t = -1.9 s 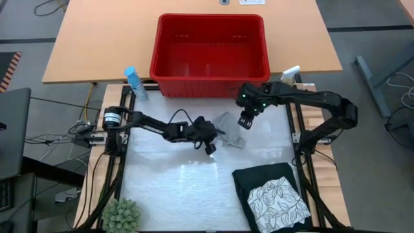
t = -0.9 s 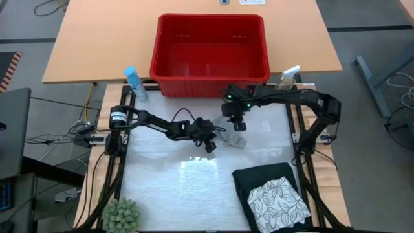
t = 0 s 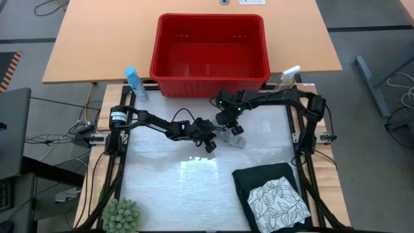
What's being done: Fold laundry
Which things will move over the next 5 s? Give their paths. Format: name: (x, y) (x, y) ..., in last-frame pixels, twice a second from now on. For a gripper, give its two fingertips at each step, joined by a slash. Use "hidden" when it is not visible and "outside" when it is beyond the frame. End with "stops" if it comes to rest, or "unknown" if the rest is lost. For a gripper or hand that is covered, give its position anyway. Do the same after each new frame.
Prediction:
small gray cloth: (228, 130) (228, 131) (233, 131) (236, 129) (236, 129) (235, 129) (235, 129) (235, 129) (235, 131) (236, 133) (237, 134)
robot's left gripper: (216, 136)/(216, 136) (214, 137)/(214, 137) (213, 138)/(213, 138) (212, 139)/(212, 139) (212, 141)/(212, 141) (212, 142)/(212, 142) (212, 142)/(212, 142) (212, 142)/(212, 142) (212, 144)/(212, 144) stops
robot's right gripper: (223, 128)/(221, 124) (228, 121)/(228, 121) (250, 116)/(250, 116) (257, 121)/(257, 121) (264, 120)/(264, 119) (247, 128)/(245, 124) (245, 146)/(238, 139) (244, 146)/(240, 143) (250, 149)/(249, 147) (256, 159)/(255, 157) (241, 164)/(240, 159)

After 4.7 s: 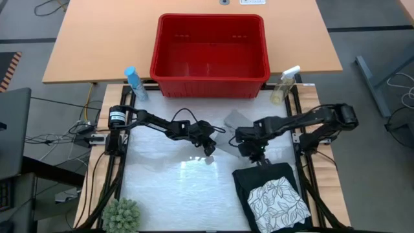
small gray cloth: (236, 134) (238, 135) (239, 136) (239, 137) (239, 138) (239, 140) stops
robot's left gripper: (212, 146)/(212, 146) (213, 147)/(213, 147) (214, 146)/(214, 146) (215, 147)/(215, 147) (220, 141)/(220, 141) (225, 129)/(225, 129) (229, 130)/(229, 130) (228, 133)/(228, 133) (225, 134)/(225, 134) stops
robot's right gripper: (252, 163)/(251, 160) (242, 163)/(242, 155) (245, 165)/(245, 156) (248, 158)/(248, 158) (252, 160)/(252, 160) (253, 164)/(253, 164) (253, 163)/(253, 163) (253, 163)/(253, 163) (252, 167)/(252, 167) (248, 152)/(248, 152) (254, 144)/(254, 143)

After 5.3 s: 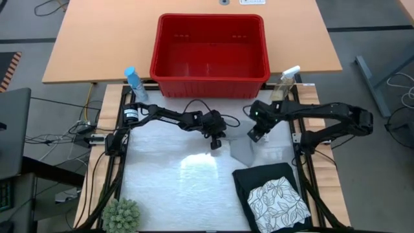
small gray cloth: (243, 140) (245, 135) (245, 133) (245, 132) (245, 132) (245, 132) (245, 132) (245, 132) (245, 132) (244, 129) (243, 127)
robot's right gripper: (253, 135)/(254, 135) (253, 121)/(254, 121) (250, 125)/(253, 123) (254, 115)/(260, 113) (255, 117)/(258, 114) (264, 142)/(262, 136) (263, 150)/(259, 145) (262, 150)/(260, 148) (262, 147)/(262, 147) (253, 138)/(252, 138) (240, 127)/(240, 127)

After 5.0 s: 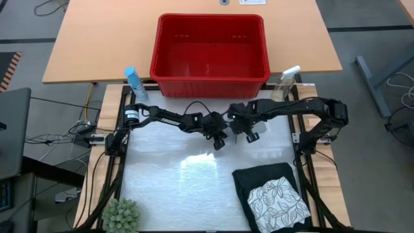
robot's left gripper: (225, 138)/(225, 138) (227, 137)/(227, 137) (227, 137)/(227, 137) (226, 137)/(226, 137) (227, 137)/(227, 137) (227, 137)/(227, 137) (227, 138)/(227, 138) (227, 138)/(227, 138) (228, 137)/(228, 137) (228, 131)/(228, 131) (232, 131)/(232, 131)
robot's right gripper: (240, 127)/(240, 127) (228, 122)/(228, 121) (226, 119)/(225, 119) (225, 122)/(225, 120) (223, 120)/(223, 117) (223, 119)/(222, 114) (244, 116)/(244, 116) stops

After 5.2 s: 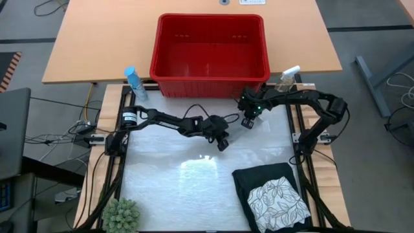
small gray cloth: (239, 126) (237, 127) (229, 131) (225, 133) (221, 133) stops
robot's left gripper: (229, 134)/(229, 134) (220, 136)/(220, 136) (211, 139)/(211, 139) (209, 132)/(209, 132) (224, 129)/(224, 129) (222, 135)/(222, 135) (222, 137)/(222, 137) (224, 138)/(224, 138) (224, 133)/(224, 133) (220, 136)/(220, 136) (220, 140)/(220, 140)
robot's right gripper: (246, 117)/(246, 117) (242, 108)/(242, 108) (254, 117)/(255, 117) (245, 128)/(252, 125) (237, 132)/(244, 129) (236, 135)/(243, 132) (236, 135)/(241, 132) (237, 134)/(237, 134) (242, 132)/(243, 132) (246, 128)/(246, 128) (242, 129)/(242, 128)

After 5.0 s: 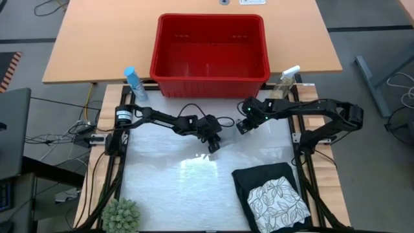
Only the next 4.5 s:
robot's right gripper: (242, 129)/(242, 128) (238, 126)/(238, 126) (235, 123)/(235, 122) (238, 121)/(238, 121) (237, 122)/(237, 122) (234, 122)/(234, 122) (226, 128)/(227, 128) (225, 127)/(227, 126) (220, 126)/(225, 124) (220, 129)/(224, 126)

